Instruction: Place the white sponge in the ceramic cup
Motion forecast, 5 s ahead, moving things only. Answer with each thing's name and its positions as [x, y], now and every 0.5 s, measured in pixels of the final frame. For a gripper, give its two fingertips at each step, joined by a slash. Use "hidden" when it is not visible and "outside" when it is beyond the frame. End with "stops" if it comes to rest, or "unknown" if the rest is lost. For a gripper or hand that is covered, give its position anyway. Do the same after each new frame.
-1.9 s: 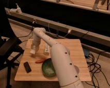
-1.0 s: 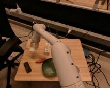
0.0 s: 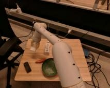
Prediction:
white sponge: [33, 48] [36, 49] [39, 49] [41, 49] [44, 49] [47, 49] [50, 49] [52, 49] [54, 50] [56, 51] [58, 52]
robot's right gripper: [35, 49]/[33, 47] [37, 48]/[37, 48] [43, 49]/[41, 48] [46, 50]/[42, 47] [45, 49]/[43, 47] [49, 48]/[48, 48] [52, 49]/[49, 47] [55, 50]/[51, 47] [57, 51]/[54, 48] [58, 52]/[55, 49] [61, 51]/[57, 48]

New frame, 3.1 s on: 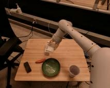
white sponge: [50, 49] [52, 50] [54, 50] [56, 51] [58, 52] [60, 53] [62, 54] [64, 55] [66, 55] [68, 56] [70, 57]
robot's right gripper: [53, 50]/[49, 47] [55, 51]/[51, 48] [57, 51]/[54, 48] [59, 52]/[56, 49] [61, 51]/[57, 48] [64, 52]/[60, 49] [63, 54]/[59, 50] [68, 56]/[65, 52] [70, 57]/[66, 54] [72, 58]/[68, 55] [72, 58]/[69, 55]

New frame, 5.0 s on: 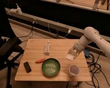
white sponge: [70, 57] [71, 58] [71, 59] [72, 60] [72, 61] [72, 62] [73, 63] [73, 64] [74, 65] [74, 66] [74, 66]
robot's right gripper: [72, 58]/[69, 55] [74, 61]/[70, 57] [74, 62]/[70, 58] [75, 62]/[71, 58] [75, 65]/[71, 61] [75, 64]/[71, 61] [76, 67]/[72, 63] [75, 67]/[71, 63] [76, 66]/[72, 62] [76, 67]/[72, 64] [75, 65]/[74, 64]

